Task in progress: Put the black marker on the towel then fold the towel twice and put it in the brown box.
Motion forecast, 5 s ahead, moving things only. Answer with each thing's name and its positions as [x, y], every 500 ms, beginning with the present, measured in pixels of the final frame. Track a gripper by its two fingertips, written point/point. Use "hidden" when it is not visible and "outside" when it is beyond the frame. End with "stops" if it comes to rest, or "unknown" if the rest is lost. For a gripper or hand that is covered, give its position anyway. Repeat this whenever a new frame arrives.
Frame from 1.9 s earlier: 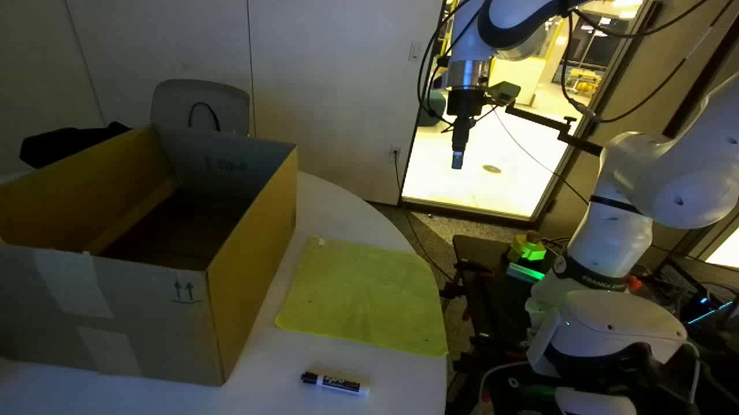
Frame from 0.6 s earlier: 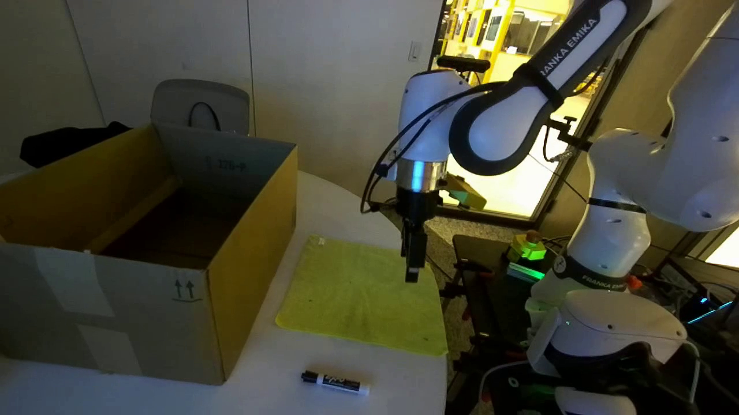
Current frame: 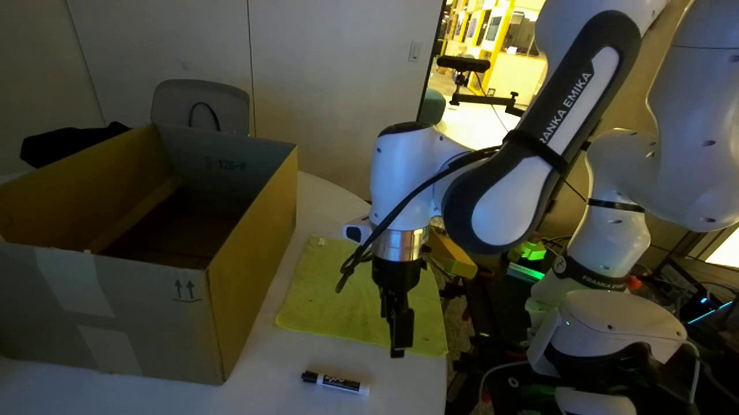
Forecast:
black and white marker: [335, 383] [335, 383] [335, 383] [335, 383] [338, 379] [349, 360] [362, 312] [378, 265] [383, 257] [383, 267] [382, 274]
gripper: [386, 316]/[397, 352] [365, 356]/[374, 401] [343, 364]/[350, 410] [335, 371]/[342, 409] [345, 377]/[347, 387] [359, 361]/[360, 367] [365, 315]/[366, 319] [386, 267]/[386, 270] [387, 266]/[387, 269] [386, 278]/[386, 281] [384, 281]/[384, 285]

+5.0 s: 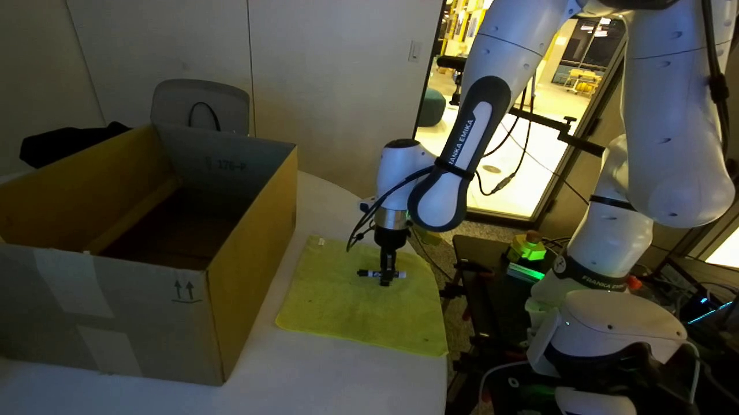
black and white marker: [382, 274] [380, 281] [380, 281] [380, 284] [379, 287] [376, 288] [375, 288] [374, 291] [373, 294] hidden hidden
gripper: [384, 281]/[384, 285] [382, 275]/[383, 292] [383, 278]/[388, 301] [391, 310]/[403, 338] [386, 321]/[398, 353] [378, 317]/[387, 350] [380, 317]/[390, 352] [380, 324]/[388, 354] [379, 331]/[381, 340] [379, 325]/[380, 329] [381, 288]/[381, 292]

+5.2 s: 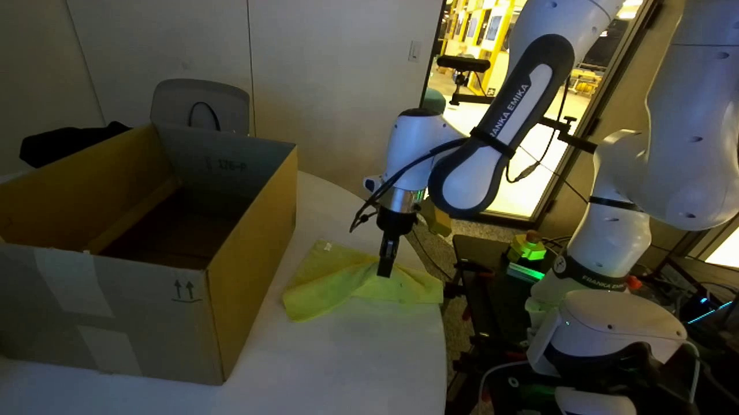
yellow towel: [357, 281] [360, 277] [364, 273] [366, 270] [366, 270] [366, 271] [366, 271] [366, 270] [364, 268] [367, 255] [366, 227]
gripper: [382, 273]/[382, 276] [389, 252]/[387, 254] [391, 249]/[384, 257] [386, 247]/[375, 264] [390, 262]/[387, 282] [391, 269]/[391, 291] [388, 273]/[388, 295] [385, 279]/[385, 291] [385, 282]/[385, 285] [386, 263]/[386, 266] [382, 227]/[382, 229]

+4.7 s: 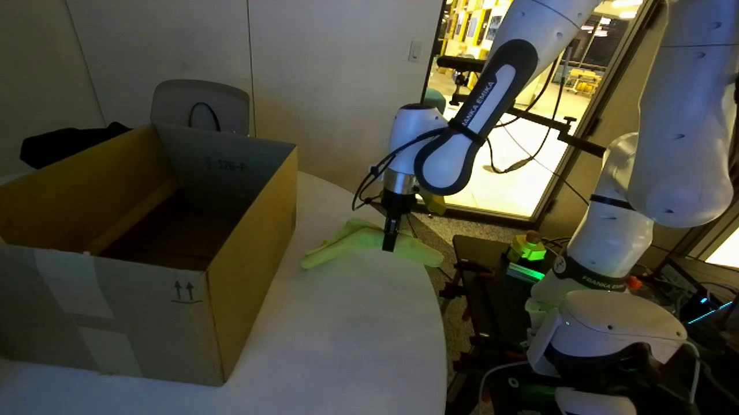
yellow towel: [369, 244] [363, 211] [340, 181] [299, 156] [242, 145] [190, 183] [180, 256] [182, 256] stops
gripper: [387, 249]/[386, 251] [376, 207]/[375, 209] [350, 176]/[349, 178] [307, 149]/[305, 150] [242, 136]/[239, 135] [203, 166]/[197, 166] [214, 185]/[191, 191] [266, 171]/[244, 178] [323, 138]/[310, 143] [407, 138]/[406, 142] [457, 145]/[463, 148]

